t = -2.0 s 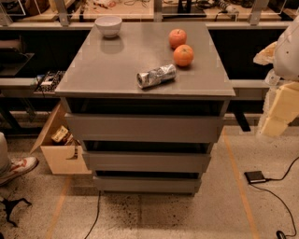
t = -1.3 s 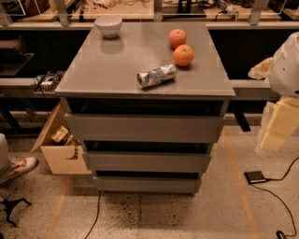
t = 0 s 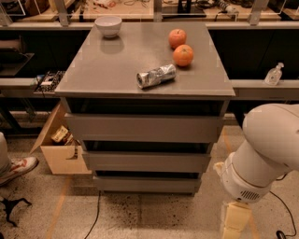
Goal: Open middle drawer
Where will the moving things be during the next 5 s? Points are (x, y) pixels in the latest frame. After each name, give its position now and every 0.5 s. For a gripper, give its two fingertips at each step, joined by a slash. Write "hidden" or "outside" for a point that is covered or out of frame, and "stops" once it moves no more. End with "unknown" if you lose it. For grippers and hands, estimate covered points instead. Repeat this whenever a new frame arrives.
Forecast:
robot gripper: (228, 237)/(215, 166) (222, 237)/(209, 167) (205, 233)/(196, 167) (184, 224)/(179, 167) (162, 215)/(161, 167) (162, 213)/(161, 165) (164, 206)/(164, 159) (160, 199)/(161, 154) (156, 191)/(158, 150) (152, 186)/(155, 146) (151, 183)/(154, 147)

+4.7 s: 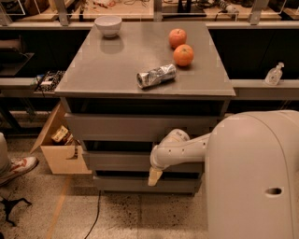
gray drawer: (147, 157) (147, 157) (147, 157) (147, 159) (146, 161) (146, 163) (146, 166) (146, 166) (146, 168) (146, 170) (146, 172)
robot gripper: (151, 184)/(154, 146) (151, 182)/(154, 148) (152, 178)/(156, 153) (154, 172)/(156, 158) (154, 172)/(156, 161) (155, 175)/(157, 165) (158, 181)/(161, 170) (159, 182)/(162, 171) (163, 185)/(164, 174) (164, 189)/(165, 178) (165, 193)/(166, 181)

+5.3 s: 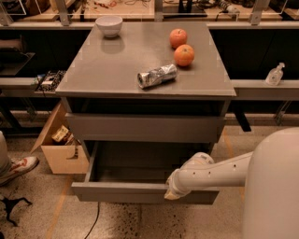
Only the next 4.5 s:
gray drawer: (145, 174) (145, 175) (145, 177) (145, 179) (145, 183) stops
robot gripper: (166, 197)/(167, 184) (167, 200)/(168, 188) (168, 204)/(169, 190) (169, 207)/(170, 193) (171, 215)/(173, 198) (171, 215)/(173, 198) (171, 214)/(173, 198) (171, 216)/(173, 200) stops

